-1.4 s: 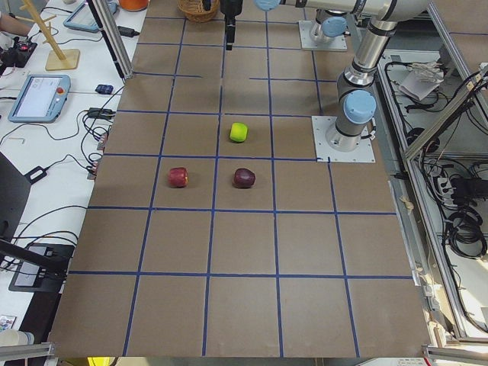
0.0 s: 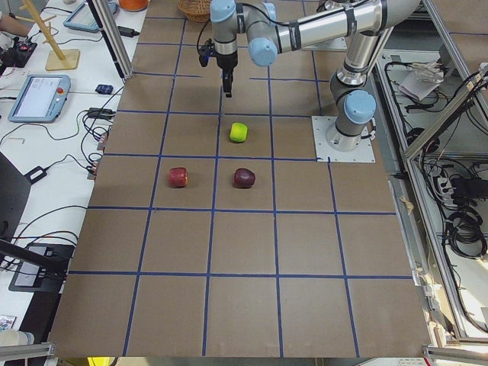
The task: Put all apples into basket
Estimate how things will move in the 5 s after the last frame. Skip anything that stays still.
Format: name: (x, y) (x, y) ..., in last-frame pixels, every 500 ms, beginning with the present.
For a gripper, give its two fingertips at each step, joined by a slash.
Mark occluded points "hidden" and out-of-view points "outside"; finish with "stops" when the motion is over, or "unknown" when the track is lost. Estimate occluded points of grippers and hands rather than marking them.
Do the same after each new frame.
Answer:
green apple: (239, 132) (238, 132) (237, 131) (233, 117) (227, 96) (221, 76) (221, 74) (222, 74) (222, 74) (221, 75) hidden
robot's left gripper: (229, 99)/(231, 84) (240, 135)/(243, 119) (239, 140)/(241, 126) (229, 119)/(226, 106) (226, 83)/(219, 71) (226, 79)/(218, 66) (218, 77)/(211, 62) (211, 96)/(212, 82) (213, 129)/(220, 114) (223, 167)/(231, 150) (237, 181)/(245, 163)
robot's right gripper: outside outside outside outside outside (221, 5)/outside (217, 22)/(217, 12) (224, 49)/(219, 40) (229, 70)/(223, 60) (226, 81)/(221, 71) (219, 63)/(215, 54)

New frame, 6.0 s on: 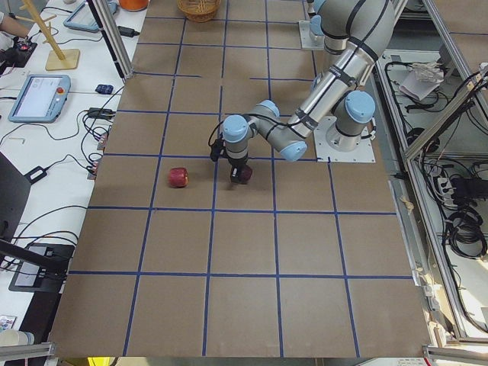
dark red apple: (242, 175) (234, 138) (226, 102) (220, 80) (219, 79) hidden hidden hidden hidden (223, 79) (220, 72)
bright red apple: (178, 177) (178, 177) (178, 177) (178, 177) (178, 177) (178, 177) (178, 177) (178, 177) (178, 177) (178, 177) (185, 158)
robot's left gripper: (238, 181)/(242, 166) (224, 142)/(223, 128) (225, 101)/(218, 89) (226, 84)/(215, 74) (226, 73)/(212, 63) (215, 78)/(202, 66) (200, 115)/(195, 99) (176, 154)/(182, 137) (171, 182)/(180, 164) (175, 186)/(183, 169) (180, 180)/(185, 165)
robot's right gripper: outside outside outside outside outside (216, 23)/(207, 17) (225, 46)/(217, 40) (224, 66)/(221, 57) (223, 79)/(223, 70) (225, 82)/(226, 73) (224, 84)/(226, 75)

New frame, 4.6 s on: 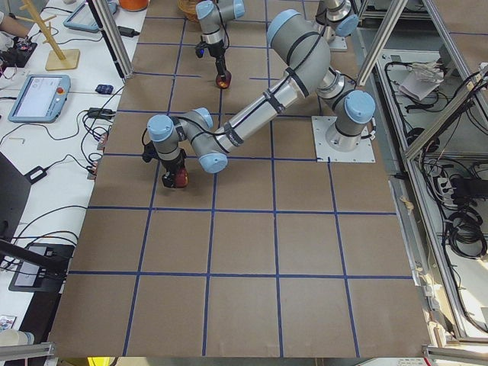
dark red apple: (223, 79) (220, 71) (217, 66) hidden hidden hidden hidden hidden hidden hidden hidden
bright red apple: (178, 177) (186, 155) (194, 129) (203, 94) (212, 77) (221, 73) (223, 73) (223, 73) (223, 73) (223, 74) (217, 53)
robot's left gripper: (175, 186)/(183, 169) (182, 177)/(186, 161) (197, 136)/(195, 122) (206, 92)/(201, 81) (223, 78)/(217, 69) (224, 72)/(218, 59) (225, 62)/(223, 48) (232, 54)/(234, 38) (234, 55)/(236, 39) (228, 56)/(229, 41) (221, 55)/(221, 40)
robot's right gripper: (225, 82)/(226, 73) (224, 83)/(225, 75) (213, 59)/(216, 51) (200, 14)/(204, 4) outside outside outside (204, 19)/(201, 9) (218, 58)/(213, 48) (229, 74)/(224, 65) (229, 80)/(224, 71)

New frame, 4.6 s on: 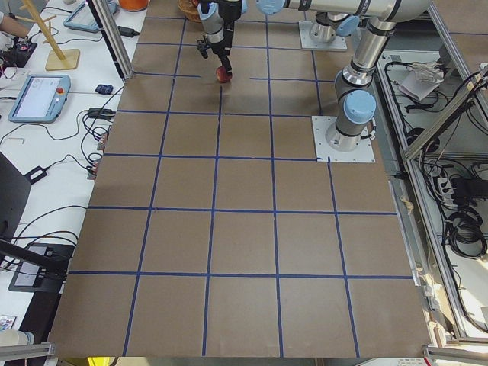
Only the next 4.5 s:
bright red apple: (223, 74) (215, 49) (207, 24) (203, 10) hidden hidden hidden (203, 6) stops
robot's right gripper: (230, 76)/(225, 66) (228, 79)/(224, 71) (213, 49)/(212, 41) (201, 8)/(202, 0) (202, 6)/outside (205, 3)/outside outside outside outside outside

